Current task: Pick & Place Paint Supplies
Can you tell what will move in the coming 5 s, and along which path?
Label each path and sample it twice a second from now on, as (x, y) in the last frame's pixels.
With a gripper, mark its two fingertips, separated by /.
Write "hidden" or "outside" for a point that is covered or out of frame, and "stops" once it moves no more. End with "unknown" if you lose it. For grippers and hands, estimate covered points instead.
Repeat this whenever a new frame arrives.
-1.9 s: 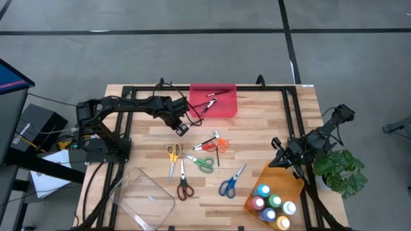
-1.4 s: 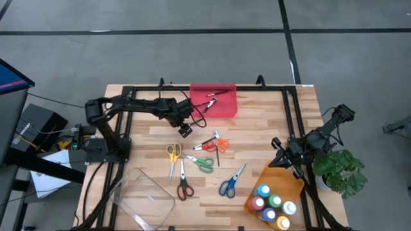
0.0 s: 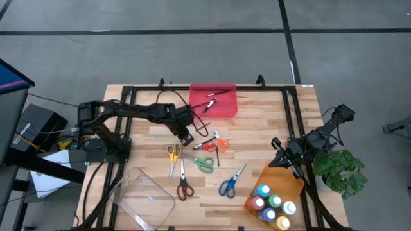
black paintbrush: (190, 119) (192, 107) (189, 98) (169, 103) (152, 117) (143, 129) (163, 124) (186, 101) (177, 82) (196, 91) (214, 109)
robot's left gripper: (187, 136)/(187, 136) (199, 126)/(199, 126) (187, 119)/(187, 119) (171, 127)/(171, 127) (154, 140)/(154, 140) (133, 148)/(133, 148) (179, 141)/(179, 141) (180, 112)/(180, 112) (167, 88)/(167, 88) (184, 72)/(184, 72) (205, 91)/(205, 91)

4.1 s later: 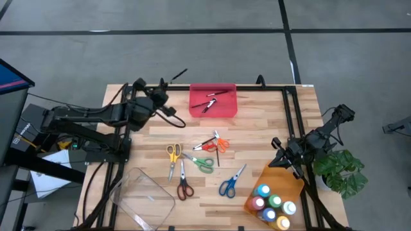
black paintbrush: (175, 78) (201, 94) (212, 113) (203, 98) (208, 57) (211, 70) (210, 85) (208, 91) (206, 90) (203, 89) (200, 94)
robot's left gripper: (167, 83)/(167, 83) (191, 74)/(191, 74) (203, 93)/(203, 93) (196, 101)/(196, 101) (202, 60)/(202, 60) (198, 69)/(198, 69) (202, 98)/(202, 98) (200, 101)/(200, 101) (199, 102)/(199, 102) (201, 102)/(201, 102) (200, 108)/(200, 108)

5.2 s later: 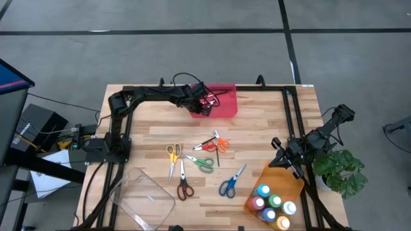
black paintbrush: (204, 142) (204, 142) (204, 142) (204, 142) (204, 142) (204, 142) (204, 142) (207, 133) (208, 119) (194, 91) (159, 87)
robot's left gripper: (200, 110)/(200, 110) (200, 107)/(203, 108) (204, 92)/(209, 96) (193, 128)/(197, 134) (193, 142)/(197, 149) (190, 144)/(193, 150) (191, 146)/(191, 146) (193, 144)/(193, 144) (197, 131)/(197, 131) (192, 110)/(192, 110) (163, 111)/(163, 111)

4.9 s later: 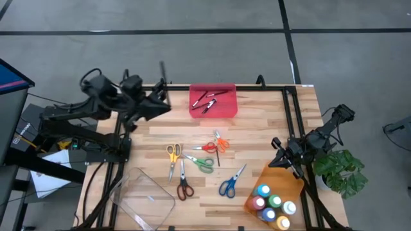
black paintbrush: (166, 83) (130, 99) (144, 110) (166, 104) (187, 90) (200, 89) (212, 92) (219, 97) (218, 102) (218, 103) (219, 107)
robot's left gripper: (171, 109)/(171, 109) (125, 121)/(125, 121) (137, 133)/(137, 133) (180, 114)/(180, 114) (180, 96)/(180, 96) (191, 96)/(191, 96) (206, 95)/(206, 95) (207, 107)/(207, 107) (207, 109)/(207, 109) stops

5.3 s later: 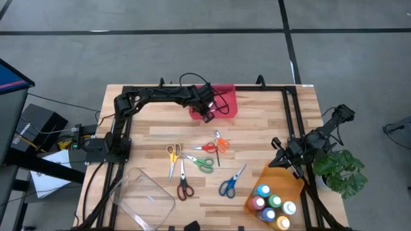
robot's left gripper: (207, 109)/(207, 111) (210, 96)/(215, 100) (215, 117)/(220, 120) (215, 138)/(220, 140) (213, 140)/(219, 142) (213, 140)/(218, 142) (212, 142)/(215, 143) (213, 144)/(215, 145) (211, 141)/(216, 143) (211, 140)/(216, 142) (210, 143)/(216, 146)

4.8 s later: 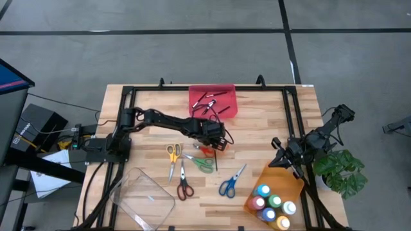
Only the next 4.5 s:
thin black paintbrush: (216, 158) (216, 158) (216, 158) (216, 158) (219, 156) (221, 155) (223, 153) (221, 156) (220, 160) (222, 160)
red scissors: (204, 150) (204, 150) (204, 150) (204, 150) (203, 150) (203, 150) (202, 150) (199, 151) (195, 153) (195, 153)
robot's left gripper: (211, 142)/(217, 144) (209, 144)/(214, 146) (209, 145)/(209, 145) (217, 137)/(217, 137) (215, 148)/(215, 148) (209, 143)/(209, 143) (218, 143)/(219, 145) (210, 148)/(211, 151) (201, 151)/(204, 157) (217, 140)/(219, 145)

